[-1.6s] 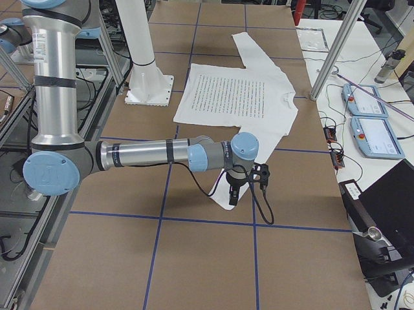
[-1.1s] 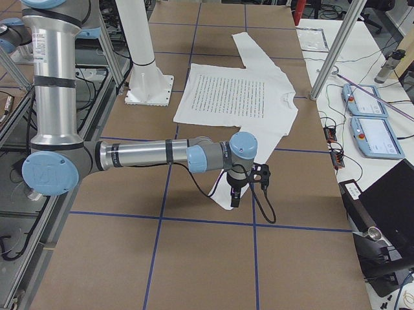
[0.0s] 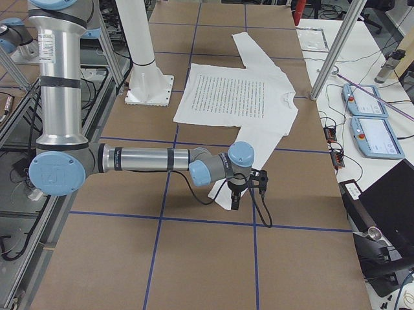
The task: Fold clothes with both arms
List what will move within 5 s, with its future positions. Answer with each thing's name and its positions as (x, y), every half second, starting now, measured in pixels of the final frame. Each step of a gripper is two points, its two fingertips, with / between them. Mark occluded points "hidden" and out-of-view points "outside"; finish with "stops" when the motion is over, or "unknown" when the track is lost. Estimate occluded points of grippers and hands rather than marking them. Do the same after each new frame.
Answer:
white long-sleeved shirt: (241, 107) (241, 107) (241, 107) (241, 107) (241, 107) (242, 105) (243, 104) (242, 99) (241, 95) stops
robot's right gripper: (237, 187)/(235, 207) (236, 192)/(232, 209) (234, 198)/(230, 214) (234, 201)/(230, 214) (232, 206)/(231, 208) (234, 189)/(234, 189) (251, 140)/(251, 141) (262, 87)/(262, 88) (252, 63)/(252, 63) (246, 60)/(246, 60) (245, 60)/(244, 61)

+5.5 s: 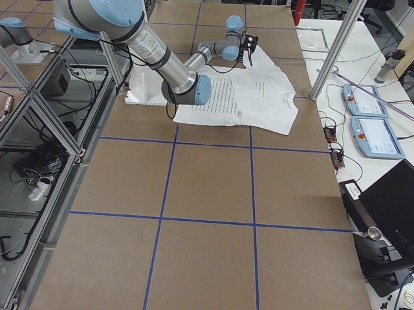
robot's left gripper: (242, 0)/(239, 5) (247, 15)/(245, 19) (247, 26)/(246, 30) (246, 29)/(245, 33) (245, 30)/(245, 34) (244, 32)/(244, 35) (244, 34)/(244, 34) (246, 34)/(246, 34) (250, 33)/(250, 34) (250, 48)/(250, 48) (247, 72)/(247, 72)
robot's right gripper: (246, 52)/(242, 62) (256, 64)/(249, 77) (260, 83)/(253, 97) (259, 89)/(252, 104) (259, 90)/(252, 104) (258, 90)/(251, 104) (258, 90)/(251, 104) (258, 90)/(251, 104) (258, 92)/(251, 106) (256, 103)/(249, 118) (255, 119)/(249, 135)

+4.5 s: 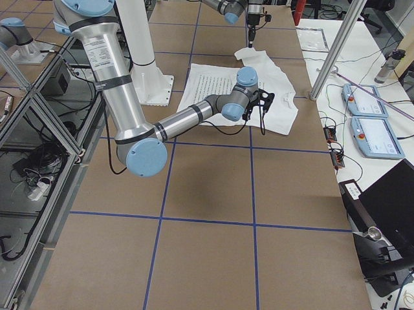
robot's left gripper: (250, 49)/(250, 49) (247, 73)/(247, 73) (239, 91)/(239, 91) (233, 102)/(233, 102) (236, 107)/(236, 107) (237, 106)/(237, 107) (234, 85)/(234, 86) (232, 64)/(231, 66) (232, 61)/(231, 62) stops
robot's right gripper: (256, 104)/(249, 119) (255, 120)/(249, 135) (255, 128)/(250, 144) (255, 130)/(250, 147) (255, 131)/(249, 148) (253, 128)/(248, 144) (233, 112)/(225, 127) (201, 102)/(191, 114) (187, 108)/(176, 117) (184, 114)/(173, 121) (181, 115)/(171, 122)

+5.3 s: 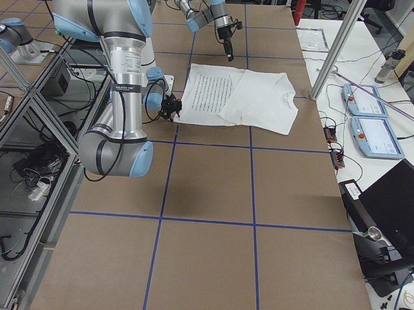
white long-sleeved shirt: (239, 99) (238, 99) (238, 99) (237, 99) (238, 99) (238, 99) (238, 99) (238, 99) (233, 97) (230, 96) (237, 96)
robot's left gripper: (233, 61)/(231, 62) (232, 59)/(231, 60) (216, 59)/(217, 61) (197, 62)/(199, 66) (189, 65)/(191, 68) (186, 66)/(188, 70) (187, 68)/(188, 69) (188, 66)/(188, 66) (174, 60)/(174, 60) (174, 56)/(174, 56) (201, 55)/(201, 55)
robot's right gripper: (179, 117)/(173, 121) (176, 117)/(176, 117) (174, 117)/(174, 117) (174, 117)/(174, 118) (175, 117)/(174, 117) (175, 117)/(174, 117) (176, 117)/(175, 117) (176, 117)/(176, 117) (174, 115)/(174, 115) (178, 104)/(178, 104) (207, 102)/(206, 102)

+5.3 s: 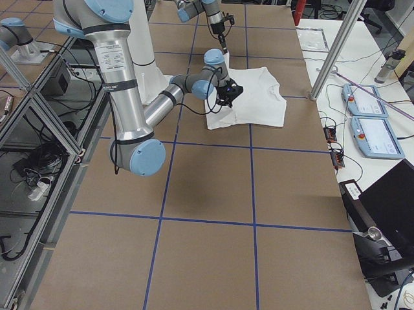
white long-sleeved shirt: (243, 97) (248, 96) (253, 94) (255, 95) (256, 95) (256, 96) (256, 96) (256, 96) (256, 96) (251, 98) (242, 100)
robot's left gripper: (227, 53)/(228, 53) (253, 56)/(253, 56) (264, 58)/(264, 58) (268, 56)/(268, 56) stops
robot's right gripper: (233, 107)/(232, 107) (264, 111)/(264, 111) (274, 114)/(274, 115) (279, 119)/(279, 119) (280, 116)/(280, 117) (284, 113)/(279, 117) (267, 110)/(255, 118) (248, 113)/(236, 121) (241, 118)/(230, 126) (236, 122)/(232, 125) (226, 118)/(226, 119)

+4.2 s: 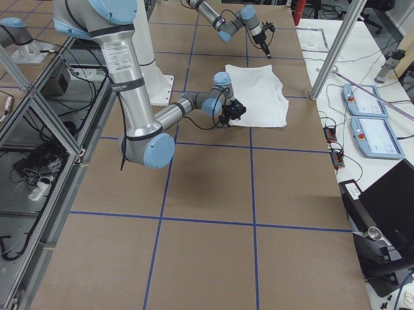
white long-sleeved shirt: (256, 96) (247, 99) (237, 102) (226, 105) (211, 109) (211, 109) (214, 106) (216, 104) (223, 101) (239, 96) (240, 96)
robot's left gripper: (269, 57)/(270, 59) (269, 57)/(270, 59) (264, 56)/(265, 58) (249, 55)/(251, 56) (227, 61)/(230, 62) (212, 71)/(216, 74) (212, 75)/(215, 78) (222, 74)/(222, 74) (246, 71)/(247, 71) (271, 71)/(271, 71) (277, 72)/(277, 72)
robot's right gripper: (239, 120)/(229, 127) (234, 121)/(233, 122) (208, 111)/(207, 112) (168, 111)/(167, 111) (177, 104)/(167, 109) (222, 94)/(209, 103) (231, 97)/(218, 107) (231, 97)/(219, 107) (231, 96)/(219, 106) (228, 94)/(216, 104) (221, 94)/(210, 105)

